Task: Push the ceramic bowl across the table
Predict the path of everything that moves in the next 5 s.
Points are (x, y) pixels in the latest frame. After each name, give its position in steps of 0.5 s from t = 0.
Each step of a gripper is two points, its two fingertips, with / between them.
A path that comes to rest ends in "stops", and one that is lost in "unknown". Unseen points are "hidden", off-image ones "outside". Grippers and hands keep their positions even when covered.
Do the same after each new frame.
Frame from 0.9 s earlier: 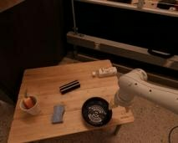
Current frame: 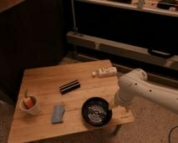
robot's right gripper: (125, 111)/(108, 108) (125, 111)/(108, 108) (125, 111)/(108, 108) (129, 112)/(111, 109) (131, 114)/(114, 111) (125, 115)/(119, 114) (122, 117)/(121, 117) (121, 118)/(120, 118) (119, 121)/(118, 121) (118, 122)/(117, 122) (117, 123)/(115, 123)

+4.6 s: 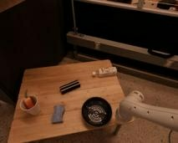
black ceramic bowl: (97, 112) (93, 110) (89, 108) (86, 106) (83, 101) (78, 97) (75, 96) (72, 94) (69, 92) (67, 91) (63, 89)
black eraser with white stripes: (70, 87) (70, 87) (70, 87) (70, 87) (70, 87) (70, 87) (68, 85) (66, 83) (65, 82) (64, 81) (63, 79)
robot's right gripper: (118, 122)/(117, 122) (114, 123)/(113, 123) (102, 122)/(101, 122) (97, 119)/(96, 120) (96, 111)/(95, 112) (92, 107)/(91, 107) (90, 104)/(89, 104) (87, 101)/(86, 101) (83, 100)/(82, 100) (81, 99)/(80, 99) (77, 96)/(76, 97)

